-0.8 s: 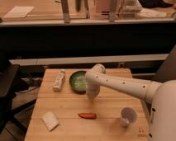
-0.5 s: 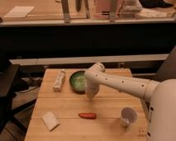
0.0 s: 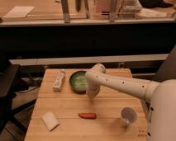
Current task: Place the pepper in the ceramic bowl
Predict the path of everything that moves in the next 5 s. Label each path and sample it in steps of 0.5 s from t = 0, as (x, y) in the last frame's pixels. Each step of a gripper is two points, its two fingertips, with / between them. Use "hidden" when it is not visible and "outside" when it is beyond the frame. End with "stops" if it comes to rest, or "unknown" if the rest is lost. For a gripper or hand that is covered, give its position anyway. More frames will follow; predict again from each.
red pepper: (88, 116) (88, 116) (88, 116) (88, 116) (88, 115) (89, 115) (89, 115) (89, 115) (89, 115) (89, 113) (88, 111)
robot's right gripper: (91, 101)/(86, 98) (98, 105)/(84, 96) (101, 114)/(84, 103) (99, 121)/(83, 109) (97, 120)/(81, 109) (94, 121)/(82, 113) (93, 119)/(85, 114) (90, 116)/(88, 115) (91, 112)/(89, 111) (91, 108)/(90, 107) (92, 104)/(90, 103)

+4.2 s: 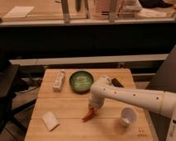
red pepper: (89, 115) (88, 112) (88, 109) (87, 107) (86, 104) (86, 101) (85, 98) (84, 95) (84, 92) (83, 89) (82, 86)
robot's right gripper: (92, 112)/(90, 111) (92, 107)/(90, 106) (92, 102)/(90, 101) (92, 98)/(90, 97) (92, 93)/(90, 92) (91, 89)/(89, 88) (88, 87)/(87, 86) (87, 86)/(86, 85) (86, 86)/(85, 85) stops

